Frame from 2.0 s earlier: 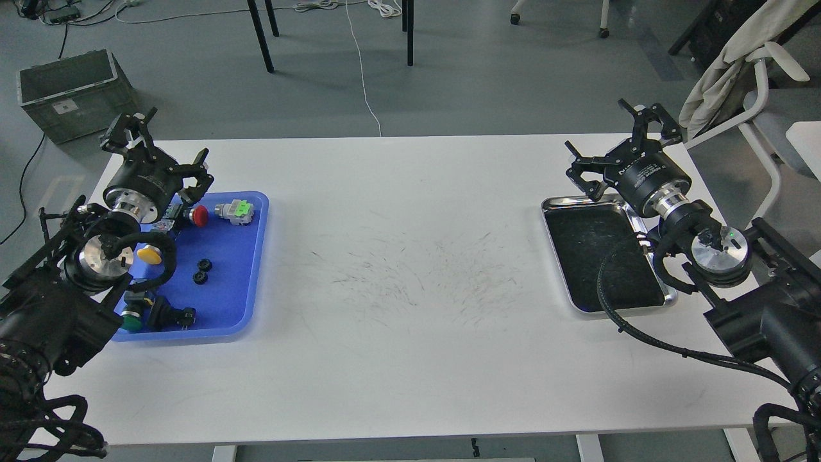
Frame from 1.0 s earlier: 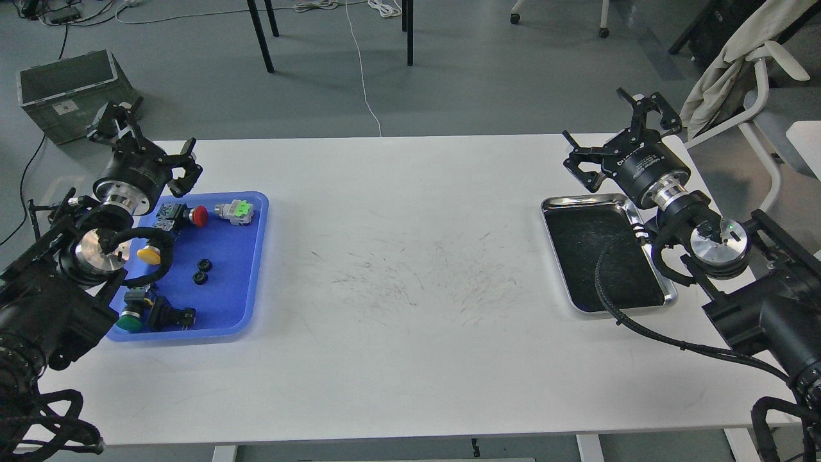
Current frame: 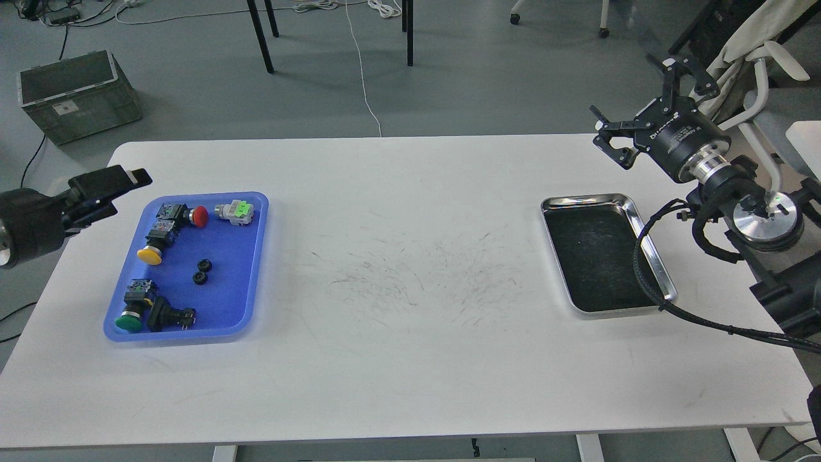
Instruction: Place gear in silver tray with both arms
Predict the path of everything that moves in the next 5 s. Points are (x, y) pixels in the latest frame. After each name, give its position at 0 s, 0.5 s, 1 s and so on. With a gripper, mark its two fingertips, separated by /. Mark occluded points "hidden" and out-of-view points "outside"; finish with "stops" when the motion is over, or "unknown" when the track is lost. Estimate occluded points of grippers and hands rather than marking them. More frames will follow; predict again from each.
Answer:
robot's left gripper: (146, 172)/(116, 202) (179, 230)/(126, 226) (206, 252)/(156, 247) (227, 258)/(181, 253) (222, 263)/(187, 259) (208, 262)/(201, 261) (209, 218)/(204, 217) (354, 158)/(349, 156) (481, 235)/(477, 232) (473, 249)/(468, 246) (472, 280)/(465, 276)
robot's right gripper: (651, 59)/(599, 106) (671, 80)/(622, 128) (667, 85)/(619, 132) (669, 89)/(621, 135) (672, 90)/(624, 137) (672, 90)/(624, 137) (670, 91)/(622, 138) (676, 88)/(628, 134) (685, 95)/(639, 141) (687, 91)/(639, 138) (692, 91)/(644, 137)

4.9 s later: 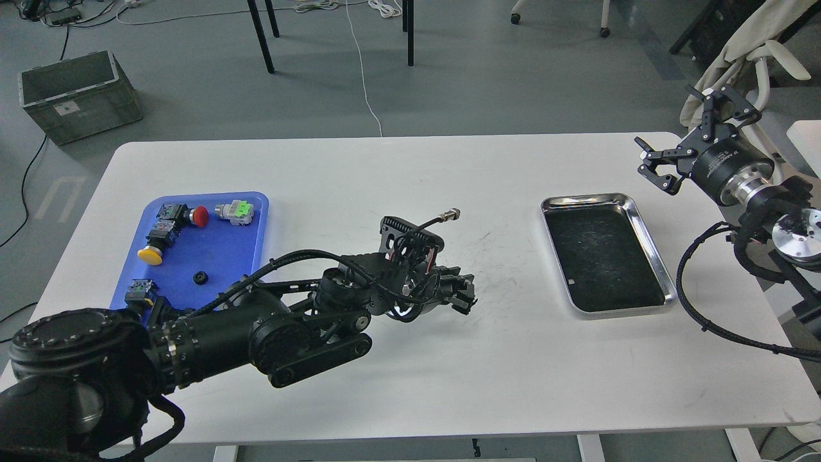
robot's left gripper: (470, 278)/(463, 274) (488, 294)/(462, 279) (507, 256)/(460, 248) (391, 108)/(352, 131) (177, 77)/(185, 129) (153, 123)/(180, 171) (153, 122)/(179, 170) (150, 118)/(175, 166) (144, 120)/(170, 168) (139, 121)/(165, 169) (134, 119)/(161, 167)
robot's right gripper: (692, 90)/(644, 137) (690, 92)/(642, 139) (692, 82)/(643, 129) (676, 31)/(630, 89) (553, 68)/(555, 121) (452, 231)/(495, 224) (458, 280)/(498, 261) (440, 304)/(478, 283) (445, 299)/(458, 290) (460, 283)/(461, 282) (570, 160)/(570, 160)

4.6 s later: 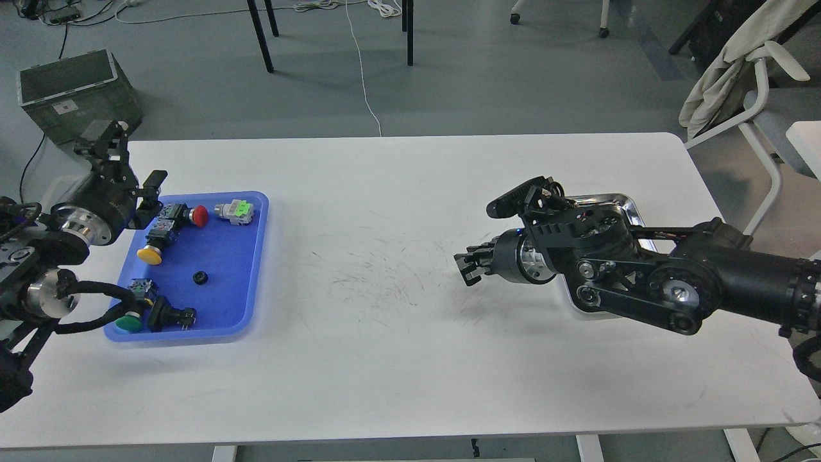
robot's left gripper: (137, 121)/(163, 168) (135, 119)/(161, 167) (135, 118)/(162, 166) (135, 118)/(161, 166) (126, 63)/(144, 118) (209, 139)/(173, 159) (214, 236)/(164, 224) (236, 270)/(191, 259) (217, 273)/(195, 268) (207, 277)/(207, 277) (238, 165)/(238, 165)
robot's right gripper: (465, 257)/(465, 256) (601, 170)/(602, 170) (600, 224)/(602, 224) (575, 228)/(619, 226) (590, 43)/(604, 87) (668, 39)/(610, 82) (644, 112)/(592, 147) (641, 121)/(590, 156) (637, 124)/(587, 160) (637, 124)/(587, 160) (650, 110)/(598, 147)

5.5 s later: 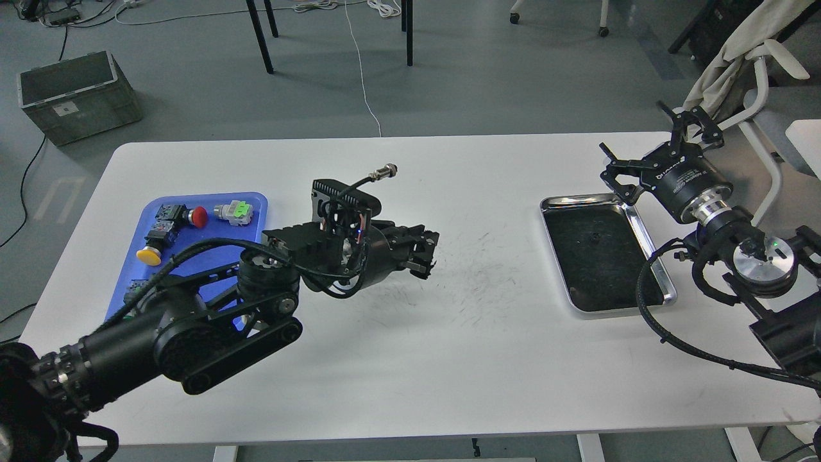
robot's left gripper: (428, 228)/(428, 228) (499, 291)/(499, 291) (478, 314)/(476, 313) (496, 308)/(465, 293) (501, 284)/(456, 273) (449, 148)/(415, 176) (252, 77)/(267, 128) (186, 97)/(216, 145) (185, 103)/(215, 150) stops
robot's right gripper: (661, 106)/(608, 144) (680, 101)/(626, 138) (687, 100)/(631, 137) (691, 97)/(634, 133) (685, 98)/(629, 134) (633, 64)/(586, 112) (482, 88)/(491, 138) (430, 229)/(472, 228) (432, 289)/(474, 276) (443, 301)/(479, 285) (459, 297)/(477, 289)

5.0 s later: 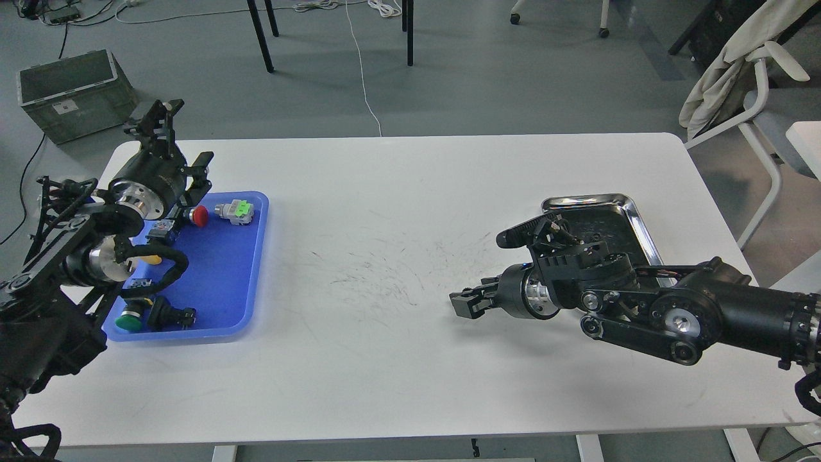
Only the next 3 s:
robot's left gripper: (180, 103)/(210, 150) (175, 101)/(204, 148) (172, 100)/(202, 147) (174, 96)/(203, 143) (173, 96)/(203, 144) (172, 96)/(202, 144) (172, 83)/(203, 132)
robot's right gripper: (460, 297)/(476, 289) (472, 291)/(473, 291) (546, 184)/(547, 184) (598, 254)/(599, 254) (603, 265)/(613, 264) (599, 255)/(640, 253) (598, 146)/(627, 170)

